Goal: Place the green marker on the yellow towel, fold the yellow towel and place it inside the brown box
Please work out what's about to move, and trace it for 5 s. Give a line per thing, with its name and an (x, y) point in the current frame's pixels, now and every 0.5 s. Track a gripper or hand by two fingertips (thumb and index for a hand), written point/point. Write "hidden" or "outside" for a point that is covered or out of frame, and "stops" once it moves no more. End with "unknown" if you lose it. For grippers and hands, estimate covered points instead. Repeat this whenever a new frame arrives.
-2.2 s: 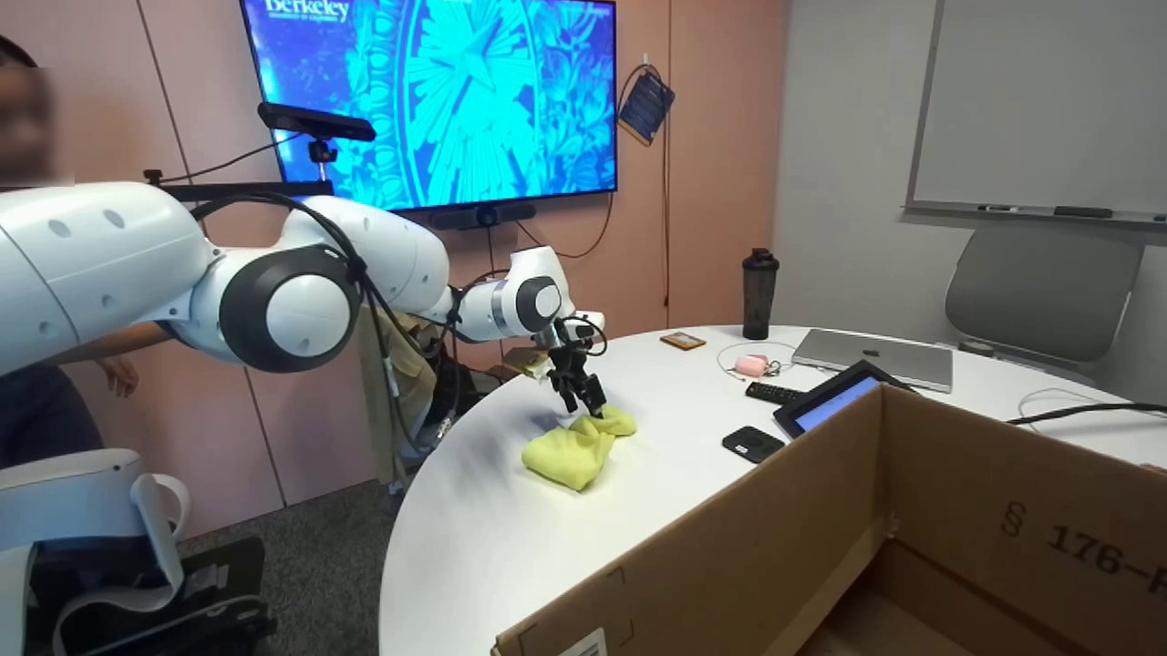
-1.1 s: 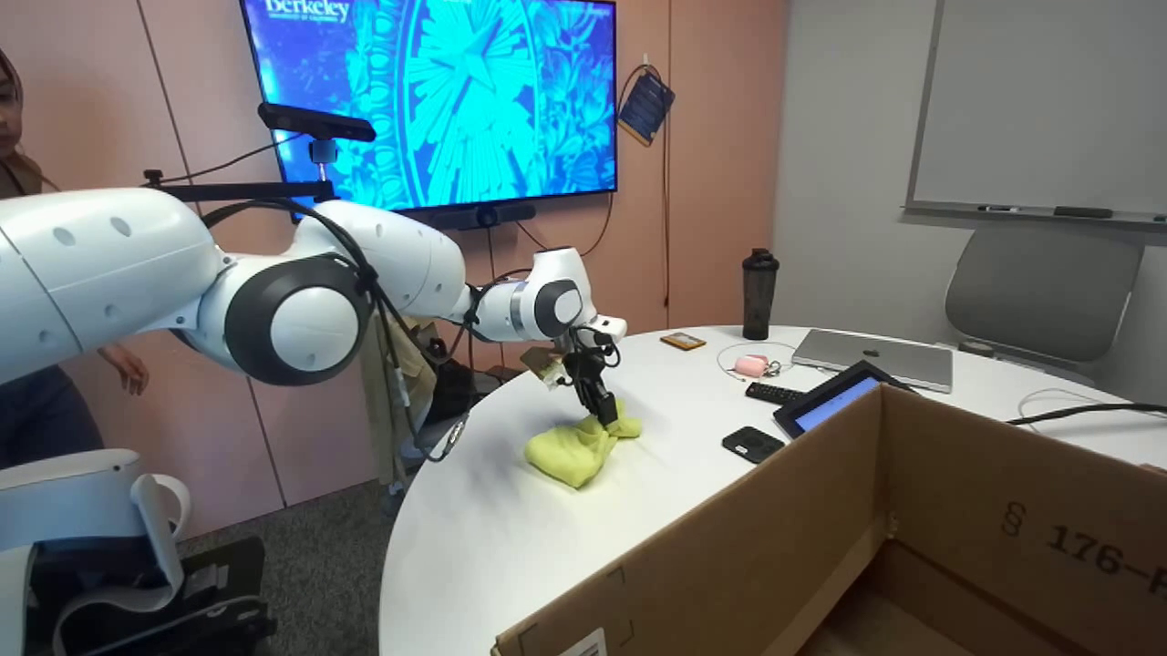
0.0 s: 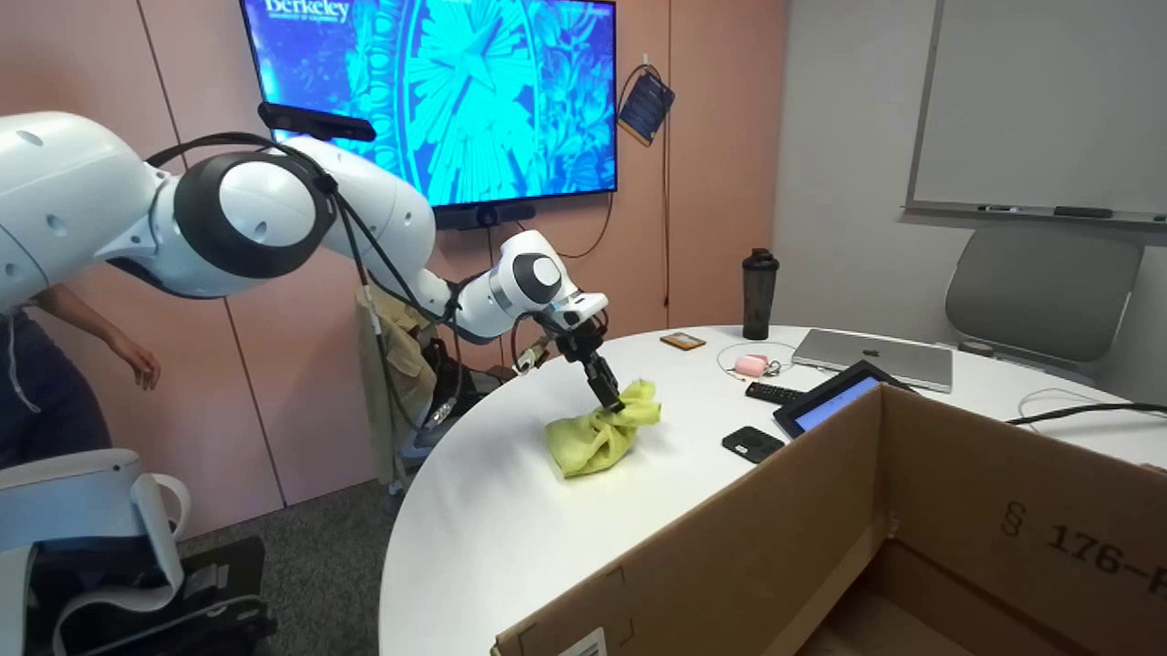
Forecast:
yellow towel: (600, 432) (549, 464) (494, 483) (475, 485) (476, 480) stops
human hand on the right: (155, 370)/(149, 390) (158, 368)/(155, 388) (160, 368)/(157, 388) (160, 368)/(157, 388) (160, 367)/(157, 387) (136, 370)/(134, 391) (67, 383)/(64, 405) stops
human hand on the left: outside (44, 279)/(64, 295) (49, 290)/(77, 306) (32, 259)/(70, 274) (31, 233)/(64, 241) outside outside (5, 244)/(24, 254) (22, 268)/(51, 270) (23, 280)/(53, 278) (26, 290)/(61, 288)
gripper: (624, 414)/(624, 411) (566, 459)/(567, 457) (508, 479)/(510, 477) (484, 483)/(490, 473) (493, 454)/(489, 437) (518, 429)/(493, 412) (533, 462)/(487, 445) (491, 482)/(438, 463) (466, 466)/(424, 439) (464, 471)/(432, 445) (474, 485)/(444, 463)

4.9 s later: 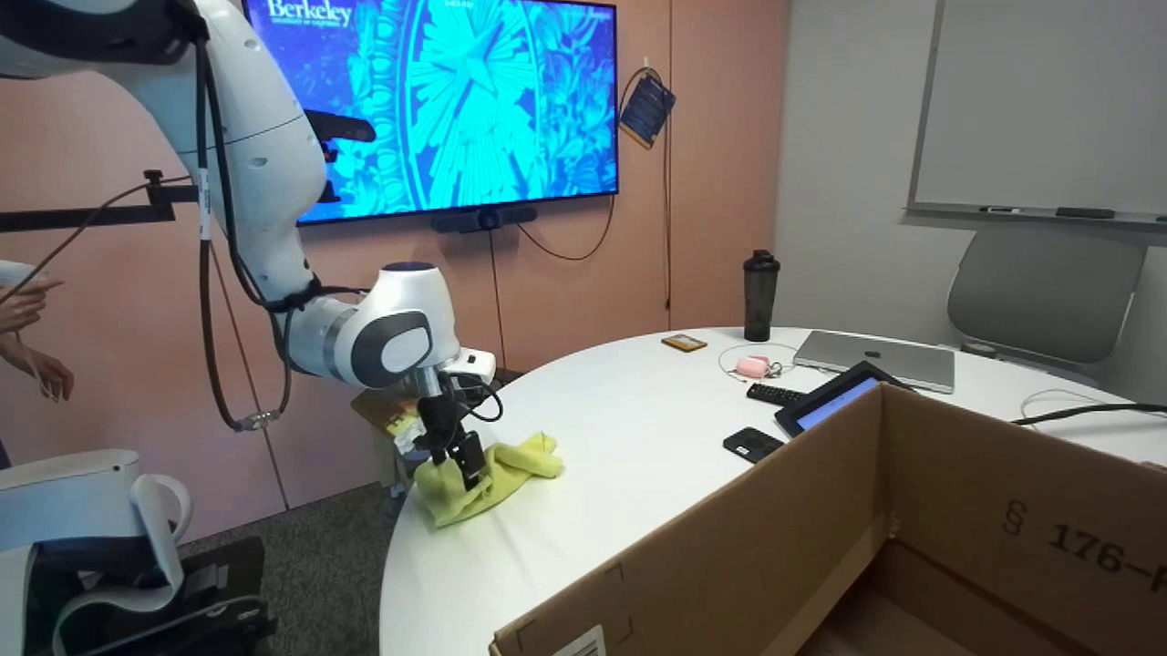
yellow towel: (481, 477) (484, 479) (494, 481) (516, 479) (543, 441) (619, 366) (764, 307) (932, 324) (964, 485) hidden hidden
human hand on the right: (69, 379)/(64, 401) (77, 374)/(73, 394) (80, 374)/(77, 395) (84, 379)/(80, 401) (91, 384)/(88, 406) (93, 388)/(88, 410) (89, 388)/(84, 410) (88, 388)/(84, 410) (88, 388)/(84, 410) (89, 388)/(84, 410) (83, 403)/(75, 427)
human hand on the left: (26, 286)/(60, 284) (31, 314)/(67, 312) (27, 319)/(60, 323) outside outside outside outside outside outside outside outside
gripper: (471, 484)/(441, 461) (477, 503)/(449, 479) (482, 516)/(462, 495) (493, 513)/(487, 506) (517, 473)/(516, 472) (587, 408)/(586, 406) (711, 355)/(709, 353) (831, 391)/(830, 388) (883, 488)/(886, 481) (868, 539)/(904, 496) (782, 463)/(815, 421)

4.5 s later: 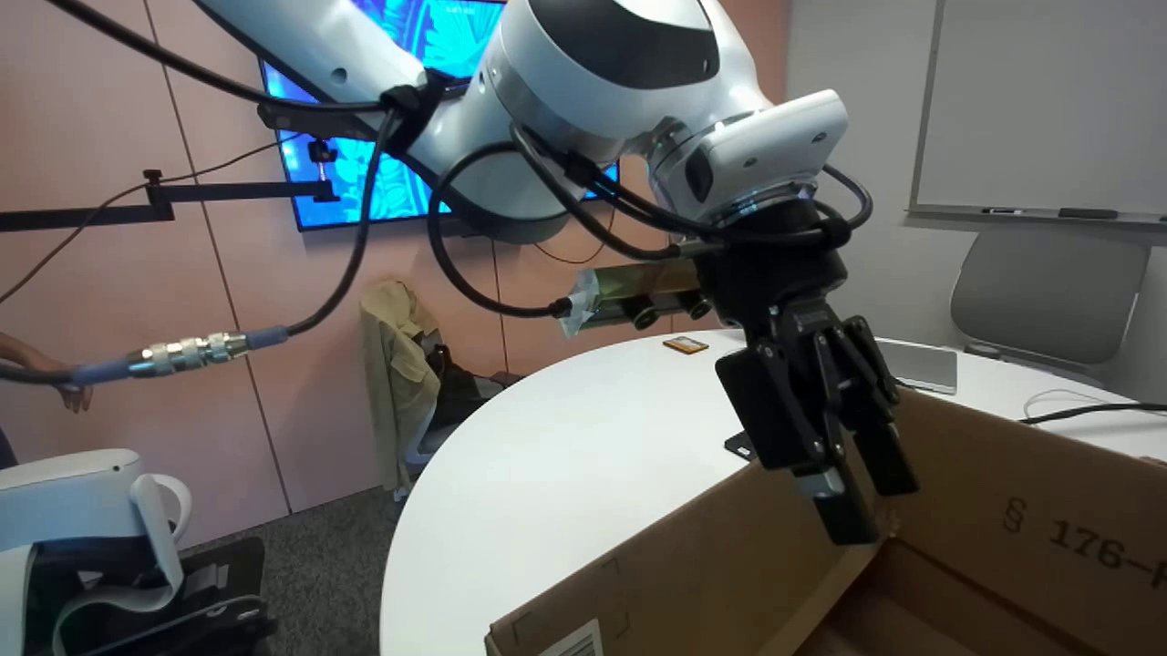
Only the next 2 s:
human hand on the right: (89, 388)/(84, 410) (83, 404)/(75, 428) (77, 417)/(68, 442) (74, 426)/(63, 449) (71, 432)/(60, 454)
gripper: (865, 538)/(904, 493) (772, 454)/(803, 414) (633, 330)/(647, 308) (483, 237)/(490, 227) (379, 201)/(373, 189)

